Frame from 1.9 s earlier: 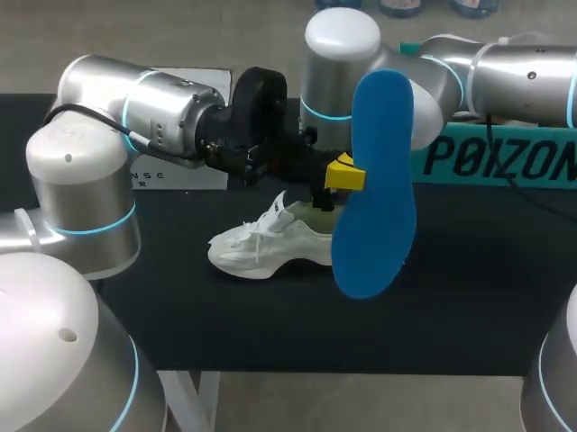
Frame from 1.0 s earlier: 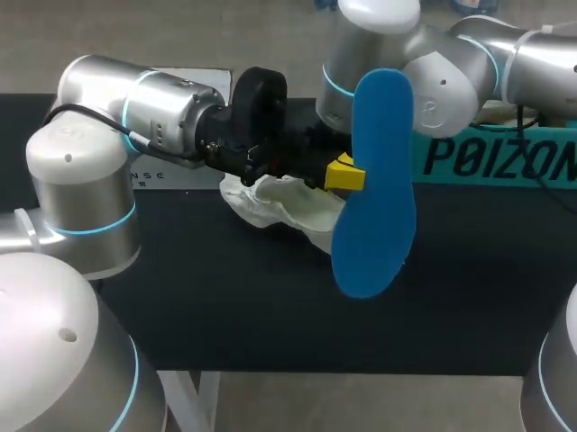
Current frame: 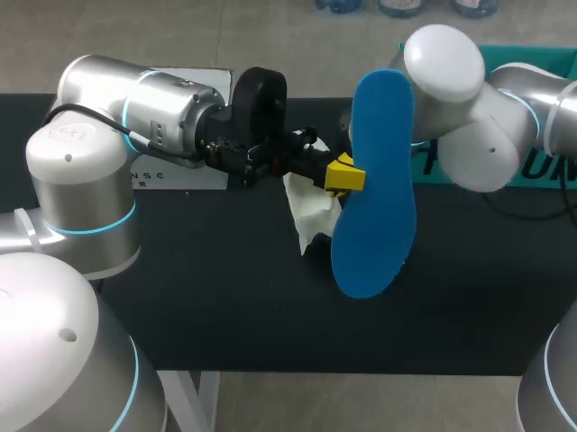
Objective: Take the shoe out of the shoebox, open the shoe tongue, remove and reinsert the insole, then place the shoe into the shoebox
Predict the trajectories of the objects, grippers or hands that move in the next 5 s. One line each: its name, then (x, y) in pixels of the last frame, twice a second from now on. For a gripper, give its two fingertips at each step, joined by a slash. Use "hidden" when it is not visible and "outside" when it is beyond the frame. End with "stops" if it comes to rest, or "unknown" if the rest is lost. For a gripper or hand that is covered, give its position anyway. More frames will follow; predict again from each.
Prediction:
white sneaker: (316, 203) (312, 212) stops
blue and black insole: (377, 188) (377, 188) (377, 188) (377, 188) (377, 188) (377, 188) (372, 184) (360, 182) (352, 174) (357, 148) (370, 132)
robot's left gripper: (364, 178)/(364, 178) (364, 178)/(364, 178) (364, 178)/(364, 178) (364, 178)/(364, 178) (364, 178)/(364, 178) (364, 178)/(364, 178) (364, 178)/(364, 178) (352, 168)/(351, 169) (339, 172)/(338, 172) (345, 149)/(345, 150) (351, 123)/(350, 123)
robot's right gripper: (329, 193)/(331, 193) (326, 203)/(328, 203) (328, 216)/(330, 217) (320, 194)/(349, 196) (318, 192)/(358, 196) (331, 152)/(368, 169) (378, 104)/(399, 135) (387, 100)/(402, 132) (391, 82)/(399, 122) (394, 82)/(402, 123) (404, 72)/(404, 119)

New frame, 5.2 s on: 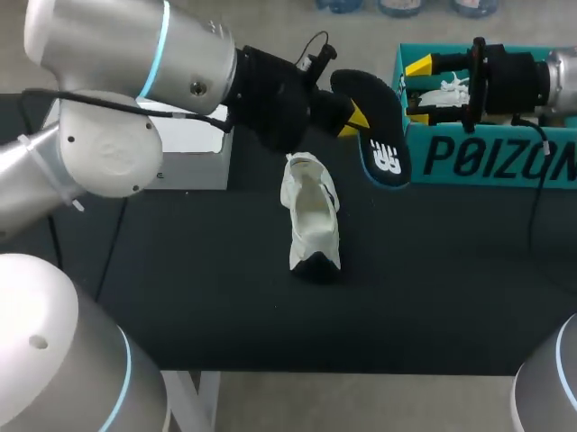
blue and black insole: (377, 125) (379, 108) (386, 127) (367, 136) (347, 143) (349, 139) (362, 132) (367, 133) (366, 141) (361, 144) (356, 148)
robot's left gripper: (364, 125)/(364, 125) (369, 116)/(369, 117) (378, 131)/(378, 132) (361, 138)/(361, 138) (335, 150)/(335, 150) (337, 141)/(337, 141) (353, 129)/(353, 129) (362, 124)/(353, 137) (347, 112)/(315, 152) (342, 77)/(297, 112) (362, 65)/(308, 85)
robot's right gripper: (406, 73)/(405, 111) (405, 80)/(405, 106) (405, 72)/(404, 109) (405, 69)/(404, 110) (396, 79)/(395, 115) (377, 87)/(377, 120) (372, 98)/(373, 120) (372, 111)/(372, 114) (375, 118)/(375, 120) (368, 132)/(369, 134) (361, 129)/(361, 131)

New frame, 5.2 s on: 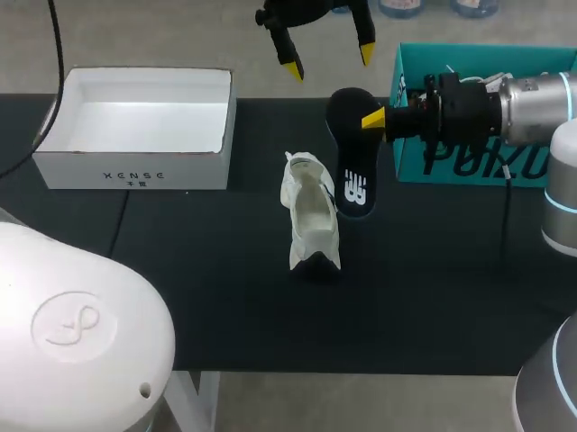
blue and black insole: (354, 149) (357, 142) (359, 139) (360, 140) (371, 132) (387, 120) (393, 114) (392, 112) (390, 118) (390, 125) (385, 136)
robot's left gripper: (362, 63)/(306, 77) (374, 55)/(316, 62) (386, 51)/(327, 59) (397, 43)/(338, 53) (378, 43)/(324, 67) (358, 41)/(316, 83) (375, 58)/(350, 107) (375, 78)/(370, 97) (381, 84)/(381, 89) (386, 98)/(386, 100) (376, 106)/(376, 108)
robot's right gripper: (362, 125)/(362, 128) (366, 118)/(366, 120) (367, 115)/(367, 118) (368, 116)/(368, 118) (380, 106)/(380, 109) (398, 94)/(397, 97) (401, 85)/(401, 88) (397, 86)/(396, 89) (395, 91)/(394, 94) (404, 90)/(404, 108) (439, 76)/(448, 120)

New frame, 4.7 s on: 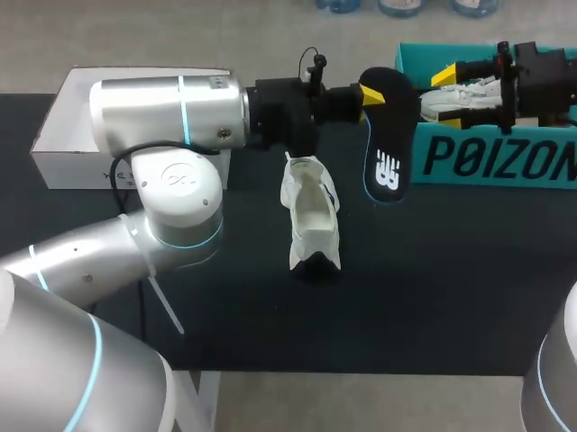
blue and black insole: (389, 132) (382, 139) (373, 146) (372, 149) (372, 149) (351, 167) (329, 191) (327, 205) (326, 219) (321, 217) (316, 214)
robot's left gripper: (382, 102)/(382, 104) (373, 109)/(373, 111) (365, 117)/(364, 119) (363, 119)/(363, 121) (365, 118)/(364, 120) (343, 130)/(343, 132) (309, 182)/(308, 183) (315, 199)/(315, 201) (315, 203)/(315, 205) (313, 213)/(312, 214) (306, 210)/(305, 212)
robot's right gripper: (430, 85)/(434, 115) (435, 90)/(446, 131) (496, 100)/(515, 123) (501, 54)/(522, 87) stops

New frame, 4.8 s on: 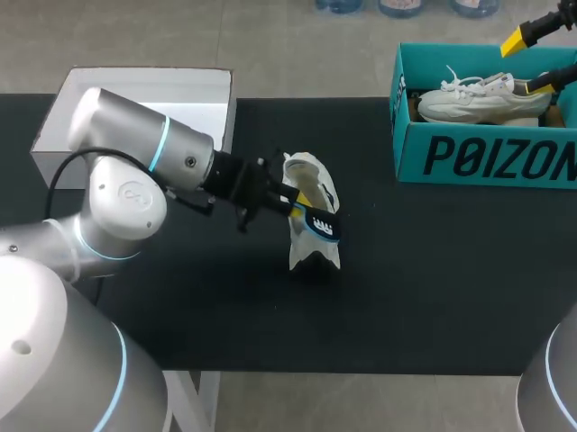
blue and black insole: (318, 216) (313, 212) (314, 211) (315, 210) (316, 210) (311, 210) (305, 214) (300, 213) (307, 214) stops
robot's left gripper: (310, 209)/(309, 211) (302, 208)/(301, 209) (307, 201)/(307, 203) (308, 200)/(308, 202) (308, 202)/(307, 204) (303, 201)/(302, 202) (305, 198)/(299, 208) (313, 181)/(293, 218) (319, 176)/(298, 215) (317, 185)/(299, 214) (304, 207)/(300, 214)

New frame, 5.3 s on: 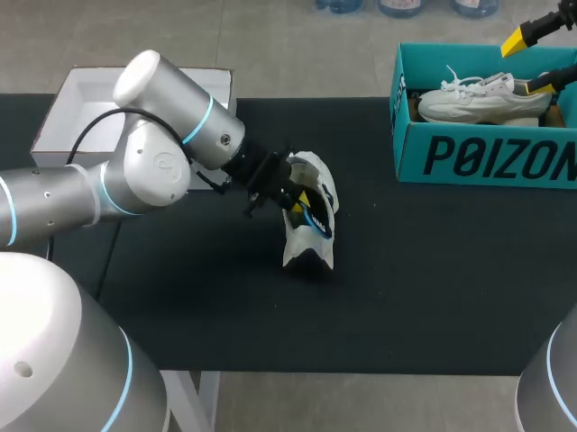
robot's left gripper: (305, 209)/(305, 210) (320, 198)/(311, 213) (308, 210)/(308, 212) (322, 204)/(314, 216) (310, 212)/(310, 213) (322, 206)/(313, 221) (309, 219)/(309, 220) (318, 213)/(317, 215) (318, 207)/(310, 223) (310, 219)/(309, 220) (319, 218)/(318, 221)

